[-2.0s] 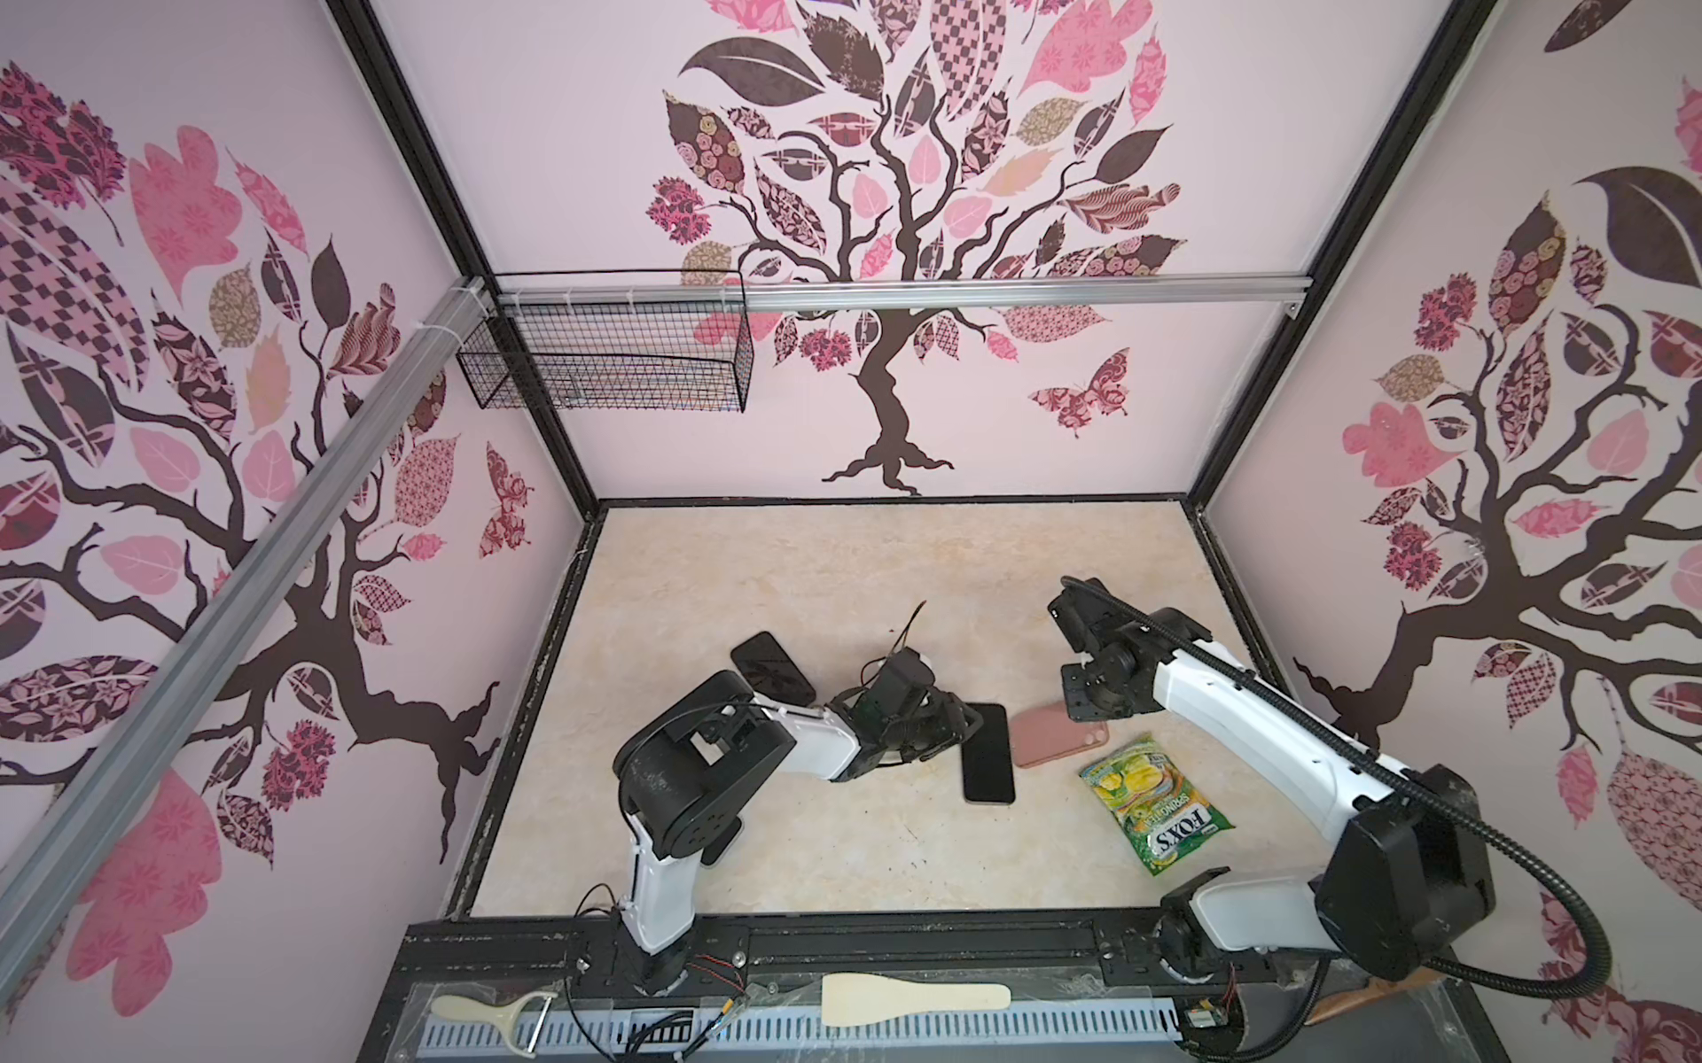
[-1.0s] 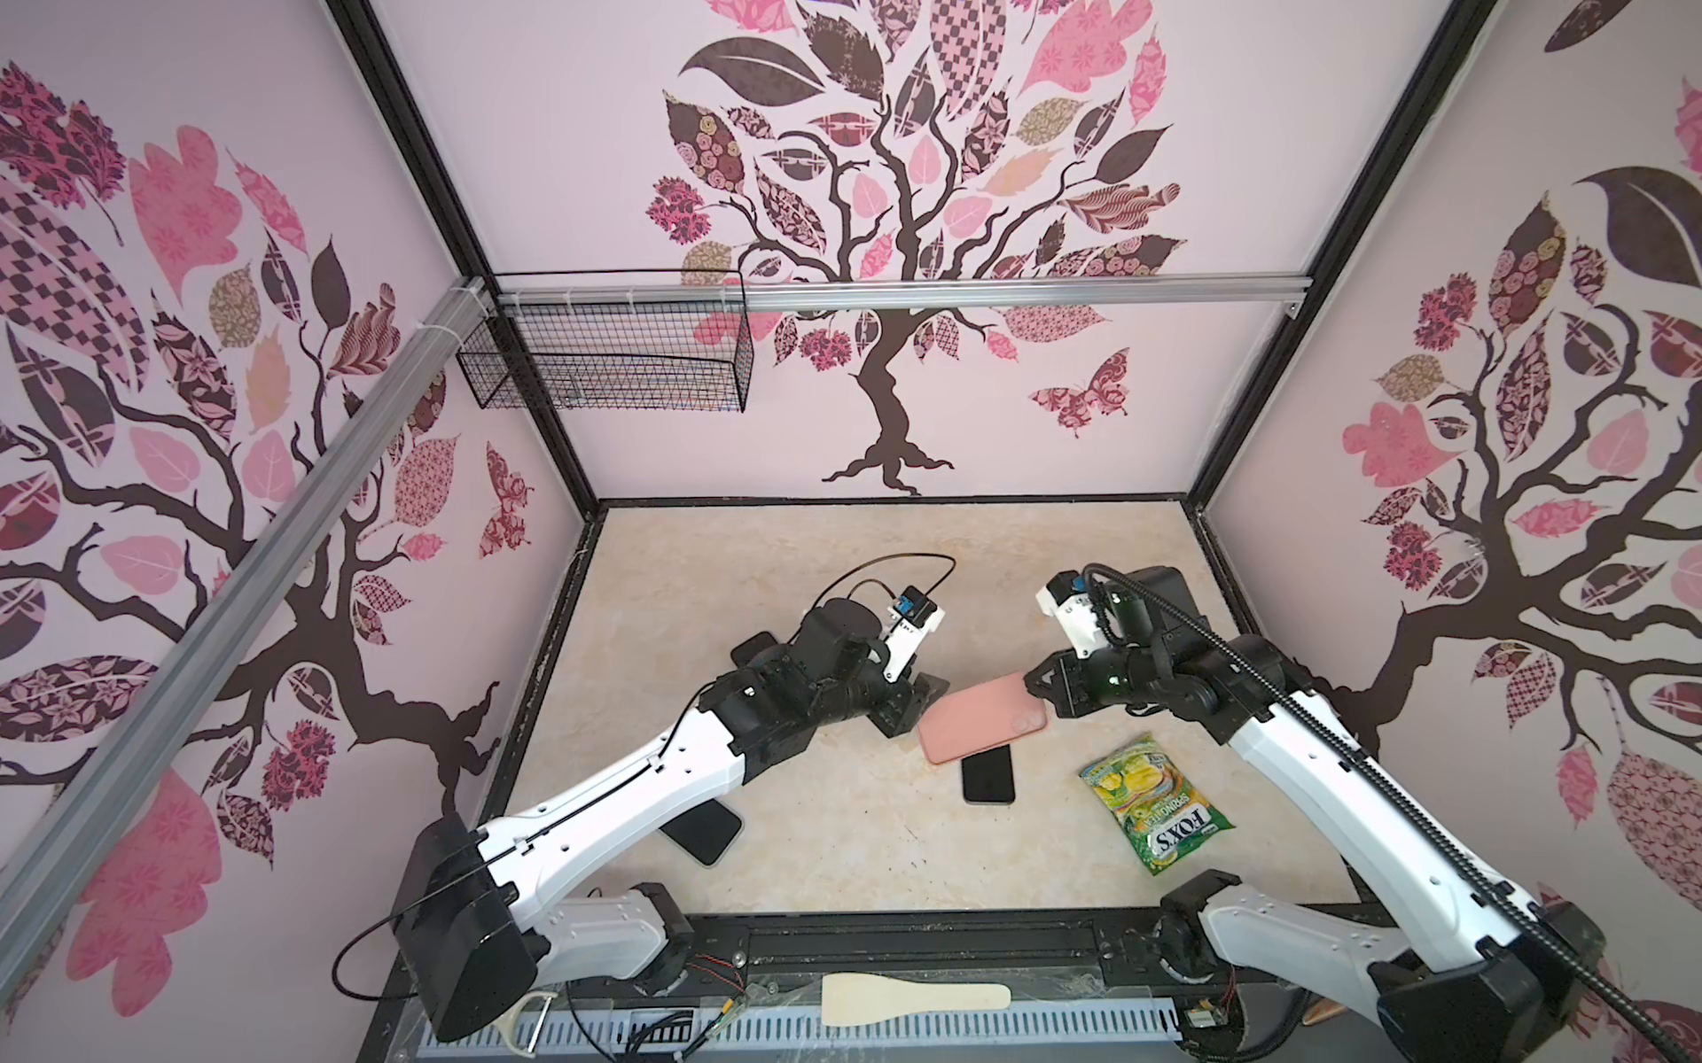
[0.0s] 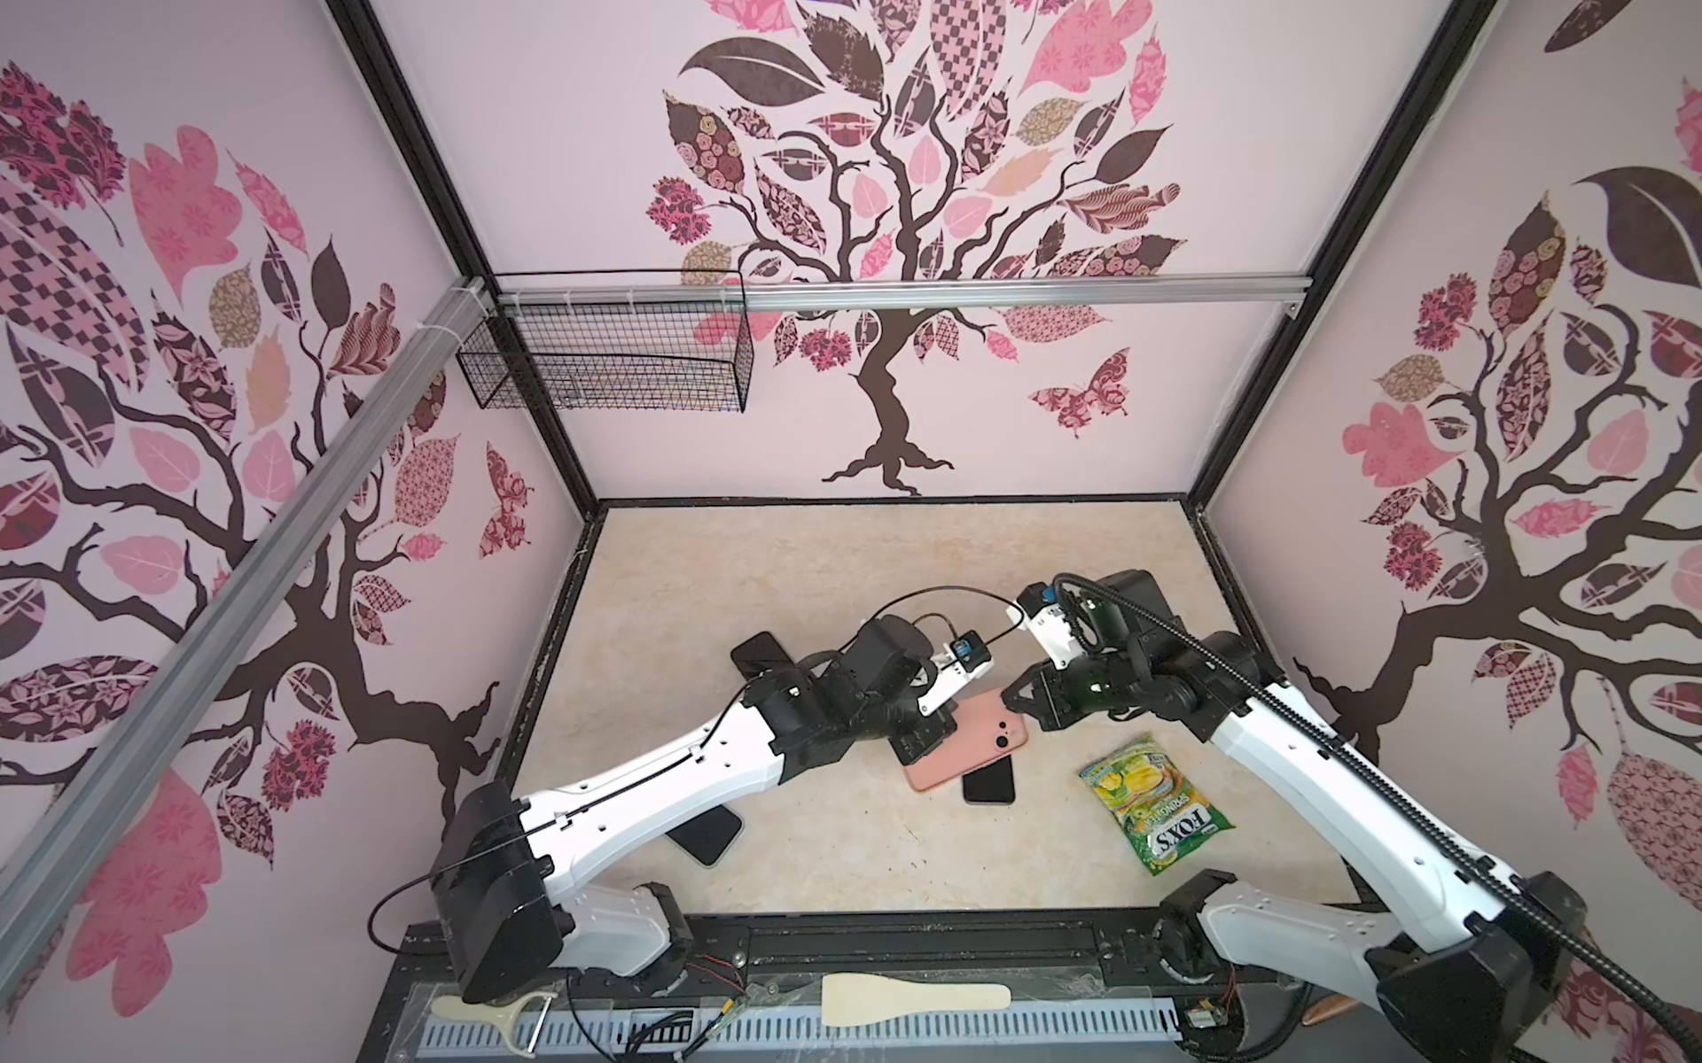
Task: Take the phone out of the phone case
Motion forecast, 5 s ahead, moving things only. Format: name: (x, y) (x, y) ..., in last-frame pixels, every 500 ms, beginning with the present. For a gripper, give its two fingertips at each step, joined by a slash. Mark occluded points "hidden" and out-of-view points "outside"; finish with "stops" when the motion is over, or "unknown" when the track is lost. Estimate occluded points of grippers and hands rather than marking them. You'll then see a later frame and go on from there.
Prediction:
pink phone case: (963, 741) (966, 706) (970, 671) (973, 643) stops
robot's left gripper: (949, 702)/(951, 704) (937, 674)/(939, 675) (941, 636)/(943, 636) (947, 622)/(949, 622) (947, 625)/(948, 625) (949, 628)/(950, 628) (942, 635)/(953, 633) (897, 598)/(951, 588) (727, 655)/(784, 623) (664, 677)/(703, 629) (660, 685)/(695, 635)
robot's right gripper: (1004, 699)/(1006, 698) (1019, 659)/(1083, 655) (1039, 655)/(1107, 669) (1036, 657)/(1099, 666) (1032, 656)/(1095, 661) (1030, 659)/(1093, 662) (1029, 659)/(1092, 663) (1006, 673)/(1066, 672) (876, 712)/(932, 692) (773, 704)/(825, 679) (754, 696)/(806, 666)

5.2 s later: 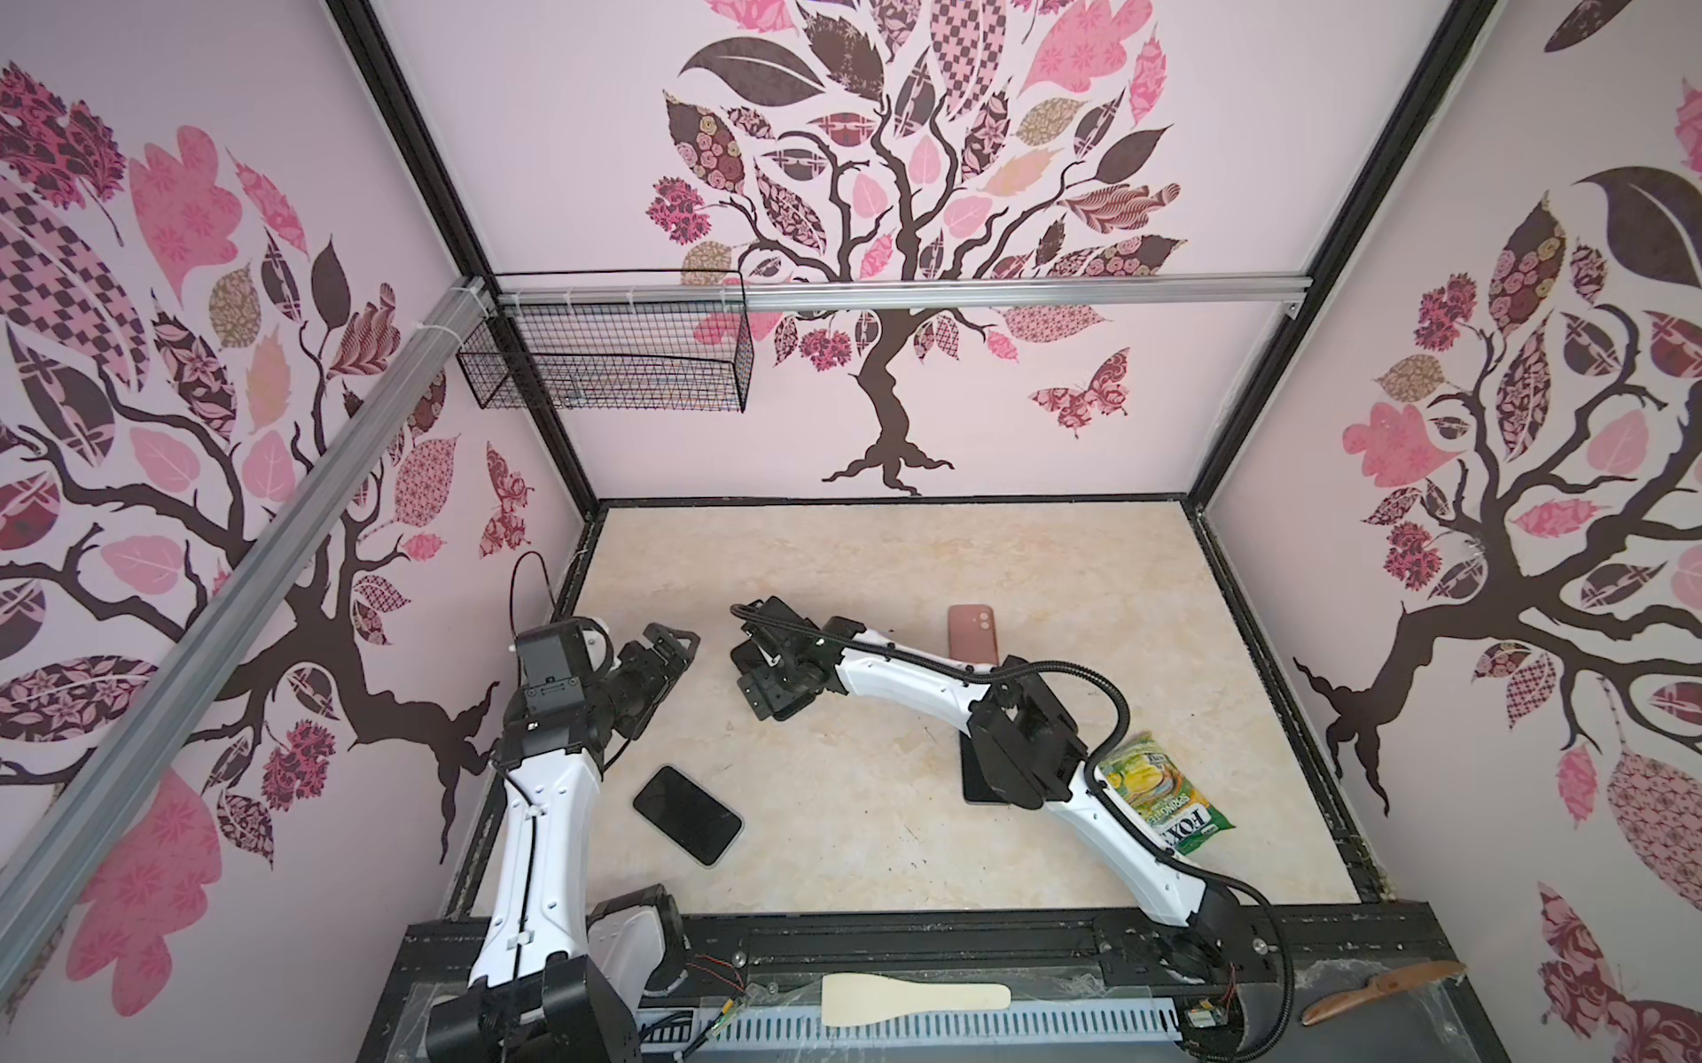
black phone case: (774, 675) (795, 690) (822, 709) (866, 706) (907, 690) (903, 696) (897, 689) (886, 676) (890, 673) (899, 677) (904, 686)
blue phone with black screen: (774, 675) (795, 690) (822, 709) (866, 706) (907, 690) (903, 696) (897, 689) (886, 676) (890, 673) (899, 677) (904, 686)
robot's left gripper: (660, 688)/(695, 638) (655, 691)/(690, 642) (656, 693)/(695, 646) (725, 700)/(764, 666) (846, 728)/(884, 717) (880, 721)/(899, 716) (896, 714)/(900, 714) (871, 693)/(876, 693) (876, 703)/(880, 704) stops
robot's right gripper: (750, 696)/(801, 664) (744, 691)/(789, 657) (758, 691)/(796, 664) (850, 716)/(896, 709) (887, 671)/(923, 696) (884, 677)/(916, 707) (890, 670)/(923, 699) (936, 635)/(993, 644) (947, 696)/(1000, 668) (986, 658)/(1017, 647) (997, 673)/(1000, 643)

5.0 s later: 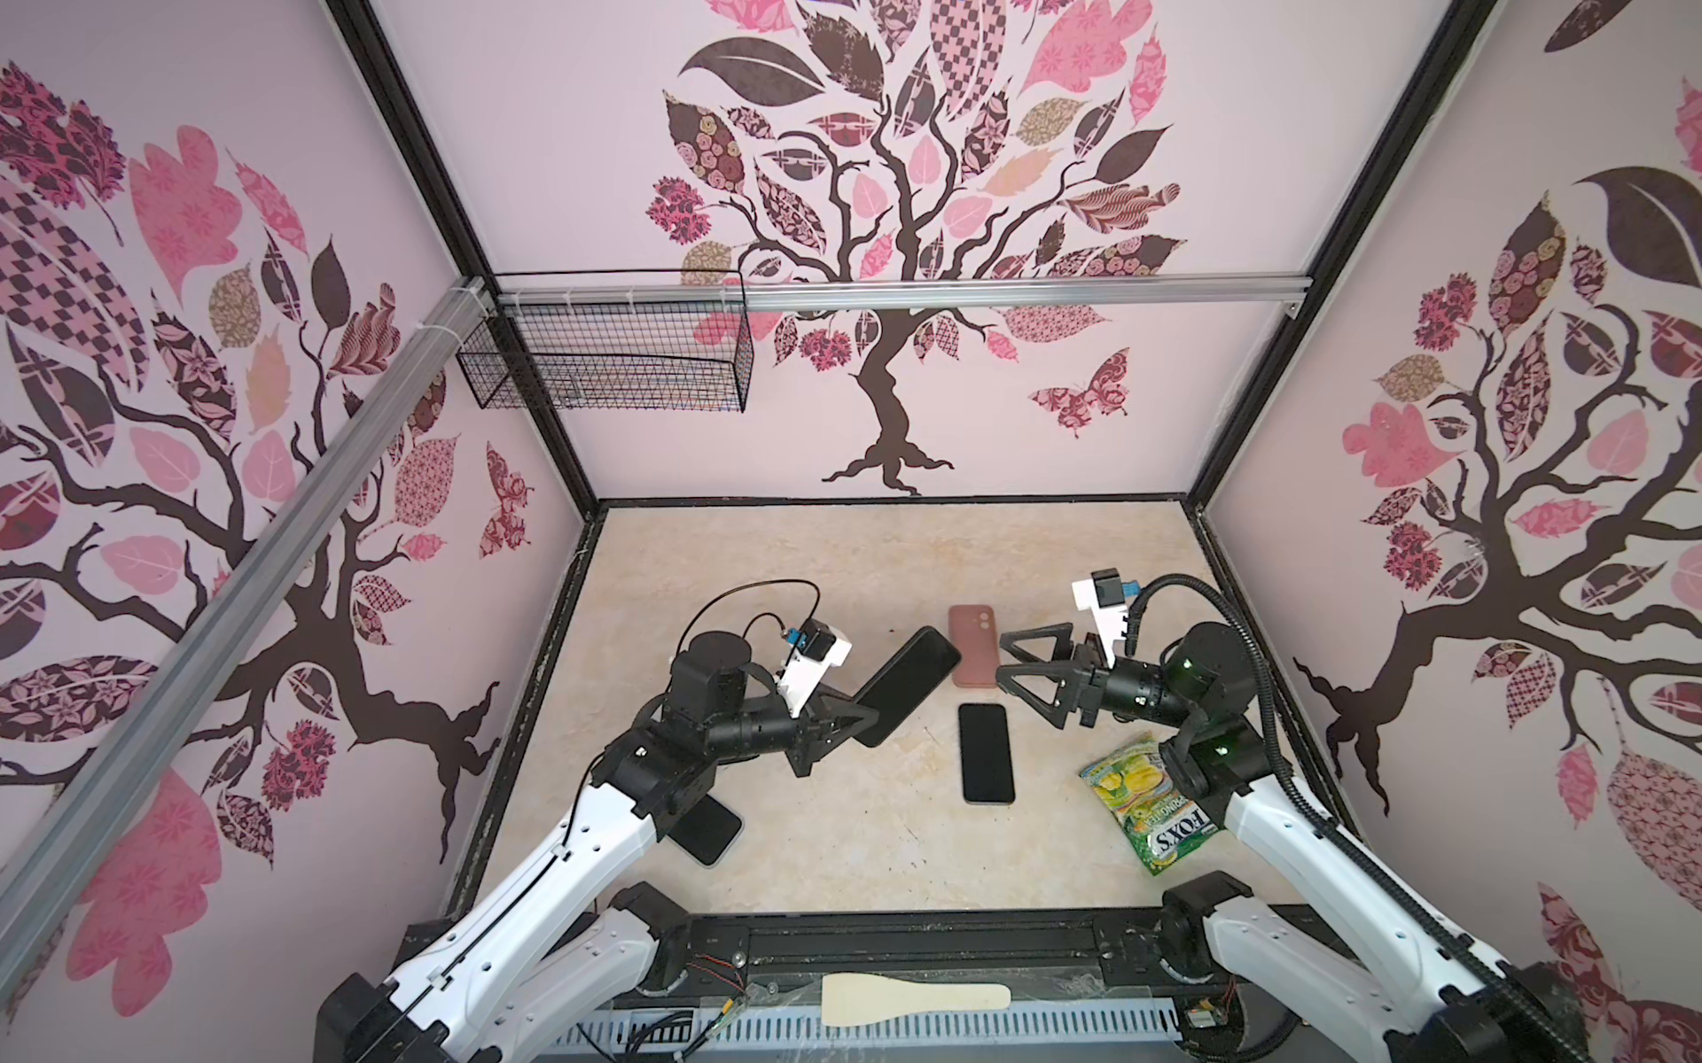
black phone case: (904, 686) (923, 712) (939, 723) (939, 723) (939, 722) (939, 719) (939, 716) (930, 706) (922, 691) (909, 654) (921, 614)
blue phone with black screen: (904, 686) (923, 712) (939, 723) (939, 723) (939, 722) (939, 719) (939, 716) (930, 706) (922, 691) (909, 654) (921, 614)
robot's left gripper: (872, 711)/(875, 715) (889, 733)/(891, 738) (901, 740)/(902, 746) (904, 737)/(906, 743) (904, 738)/(906, 743) (902, 734)/(904, 740) (901, 730)/(902, 736) (891, 715)/(893, 721) (885, 708)/(887, 714) (878, 686)/(882, 690) (891, 631)/(894, 633)
robot's right gripper: (997, 673)/(1000, 643) (981, 678)/(977, 644) (971, 689)/(966, 666) (966, 687)/(962, 673) (961, 682)/(958, 672) (959, 675)/(957, 669) (960, 671)/(957, 666) (954, 656)/(953, 656) (967, 630)/(968, 634) (998, 638)/(1011, 629) (964, 677)/(966, 659)

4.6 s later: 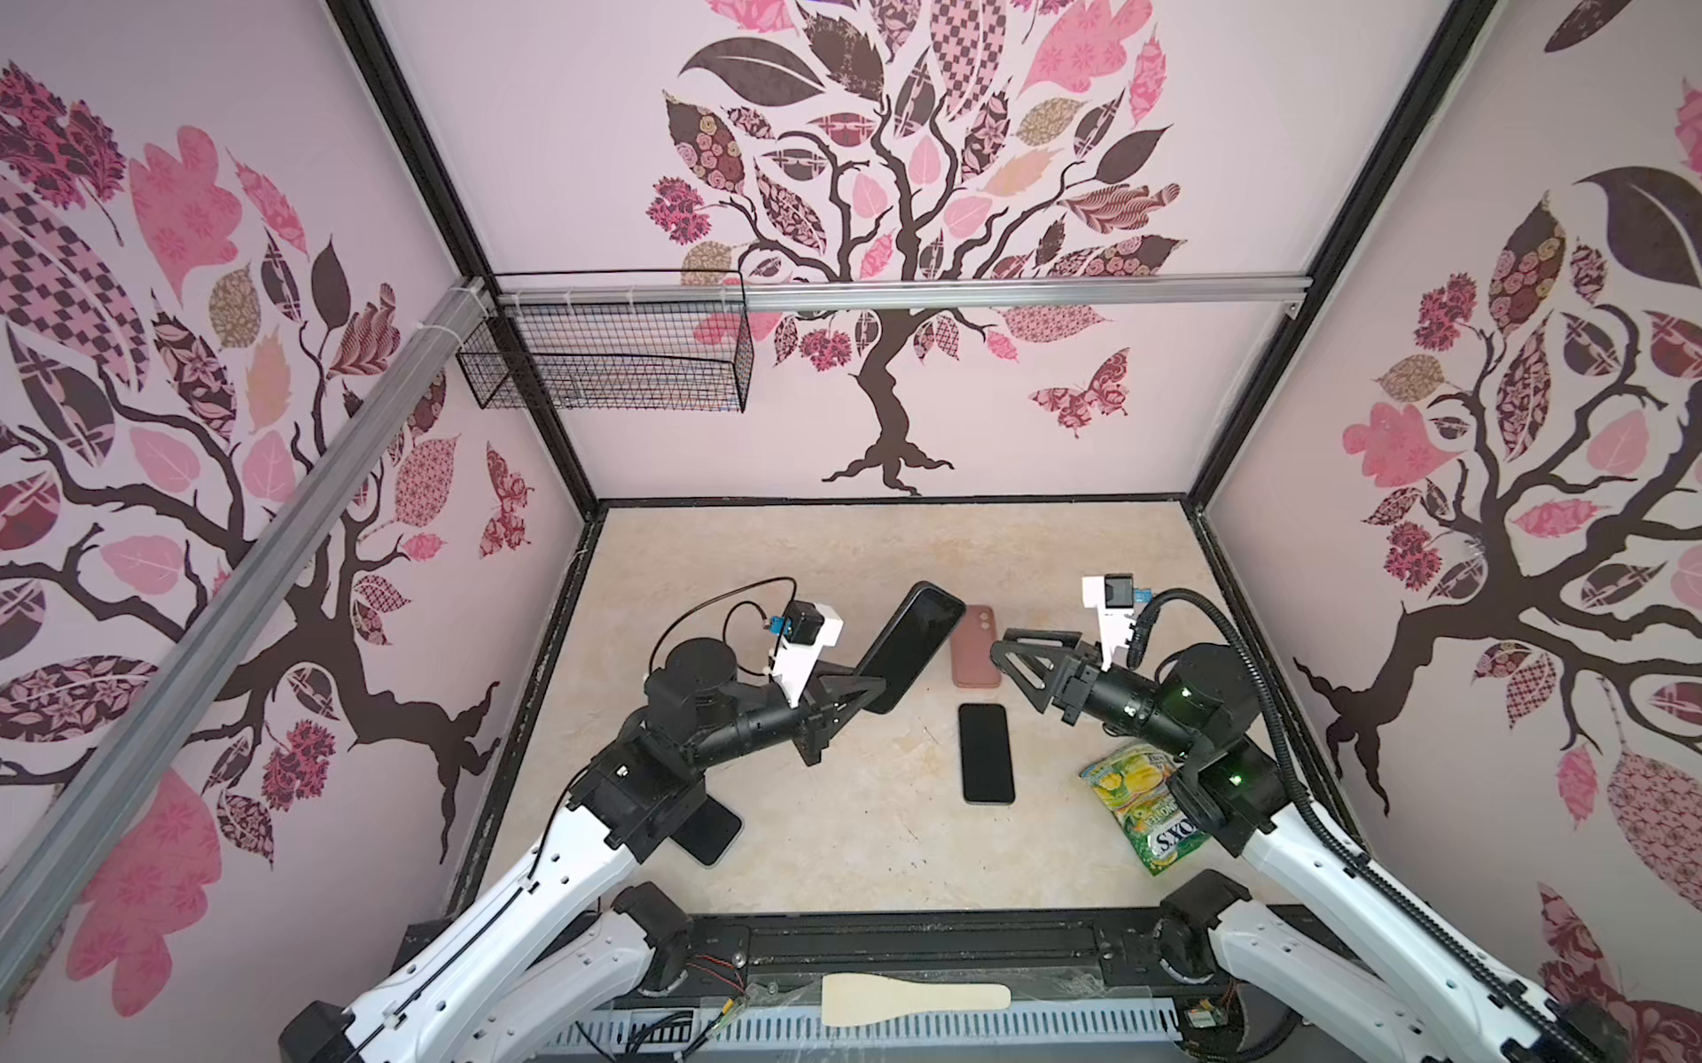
black phone case: (907, 646) (924, 606) (938, 595) (949, 603) (952, 608) (952, 610) (952, 619) (960, 631) (975, 633) stops
blue phone with black screen: (907, 646) (924, 606) (938, 595) (949, 603) (952, 608) (952, 610) (952, 619) (960, 631) (975, 633) stops
robot's left gripper: (878, 677)/(882, 682) (898, 625)/(900, 627) (926, 644)/(927, 646) (928, 645)/(930, 647) (931, 649)/(932, 652) (931, 652)/(933, 655) (932, 652)/(934, 658) (884, 615)/(910, 662) (892, 591)/(917, 645) (929, 615)/(939, 643) (939, 619)/(947, 644)
robot's right gripper: (992, 647)/(1004, 636) (958, 682)/(957, 662) (959, 668)/(951, 645) (943, 672)/(937, 658) (938, 670)/(934, 660) (935, 670)/(932, 662) (936, 668)/(934, 663) (944, 682)/(945, 676) (971, 669)/(975, 661) stops

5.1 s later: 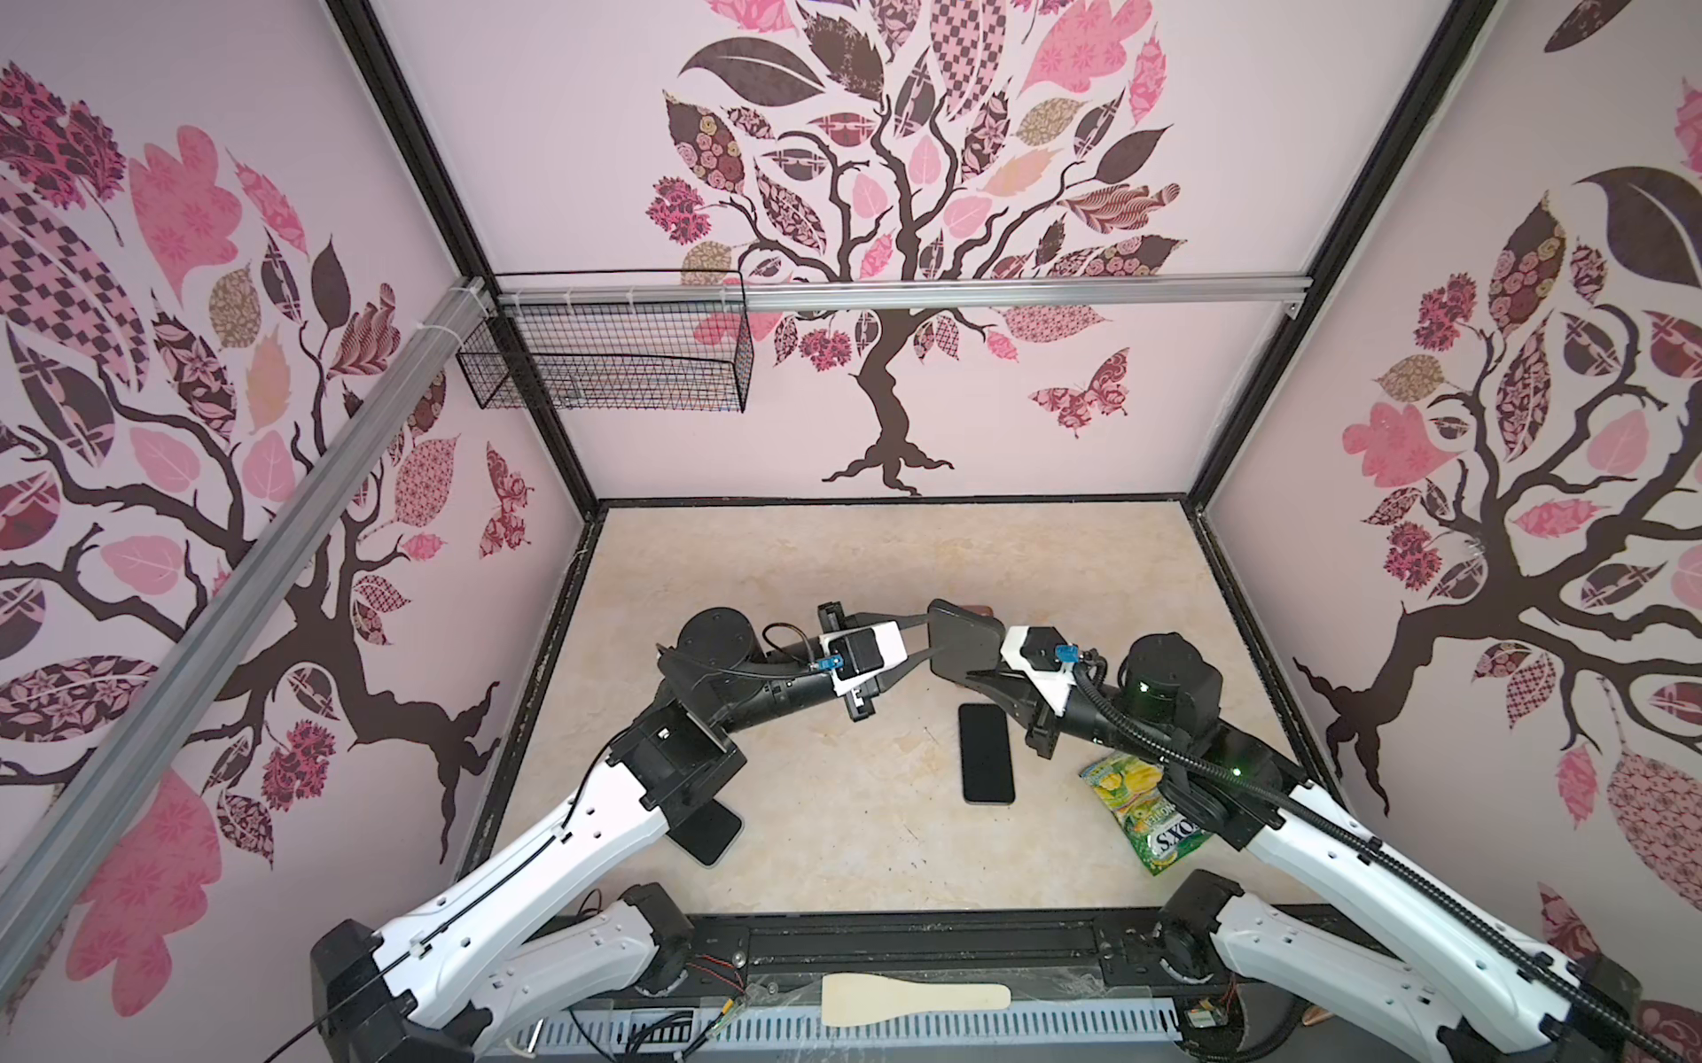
black phone case: (971, 646) (973, 646) (971, 648) (971, 648) (973, 656) (976, 661) (978, 677) (981, 689) (981, 696) (979, 702) (970, 706)
blue phone with black screen: (971, 646) (973, 646) (971, 648) (971, 648) (973, 654) (976, 658) (978, 674) (981, 686) (981, 693) (979, 699) (970, 704)
robot's left gripper: (937, 616)/(946, 643) (932, 606)/(943, 635) (934, 608)/(944, 634) (937, 609)/(946, 636) (944, 614)/(952, 640) (949, 618)/(957, 642) (958, 643)/(962, 662) (972, 673)/(973, 697) (974, 692)/(974, 714) (973, 697)/(973, 707) (965, 710)/(965, 718)
robot's right gripper: (966, 679)/(970, 670) (969, 677)/(972, 668) (963, 685)/(966, 676) (963, 686)/(966, 678) (967, 694)/(970, 685) (968, 697)/(971, 688) (970, 708)/(972, 698) (971, 719)/(972, 709) stops

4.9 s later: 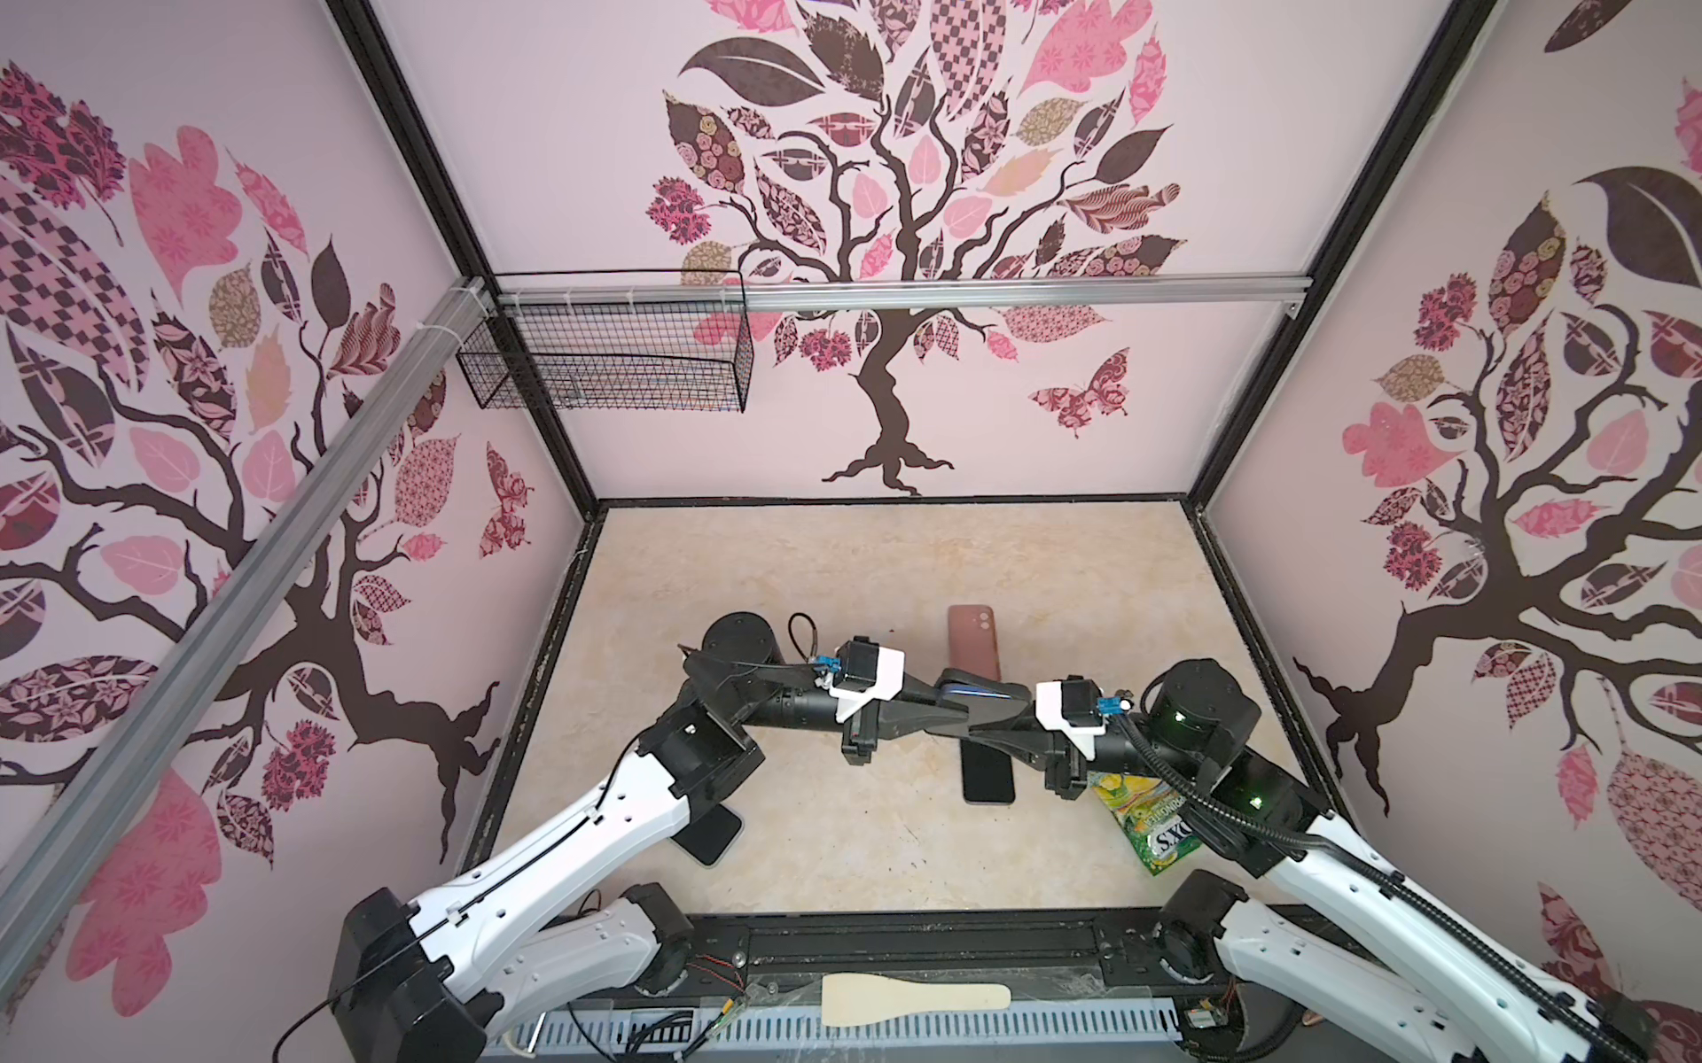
black phone case: (979, 707) (936, 704) (912, 713) (902, 727) (904, 733) (904, 733) (903, 737) (898, 740) (895, 743) (902, 729) (916, 703)
blue phone with black screen: (979, 704) (936, 702) (912, 712) (902, 727) (904, 733) (904, 733) (903, 737) (898, 744) (893, 750) (895, 757) (901, 765)
robot's left gripper: (968, 709)/(967, 717) (929, 700)/(930, 707) (901, 716)/(902, 722) (895, 724)/(896, 730) (898, 735)/(898, 741) (895, 735)/(895, 741) stops
robot's right gripper: (970, 731)/(971, 720) (983, 719)/(992, 680) (975, 702)/(991, 660) (944, 712)/(956, 669) (923, 722)/(931, 684) (922, 722)/(931, 689) (913, 729)/(920, 702) (906, 730)/(912, 709) (902, 743)/(905, 720) (898, 733)/(899, 728) (909, 709)/(911, 706)

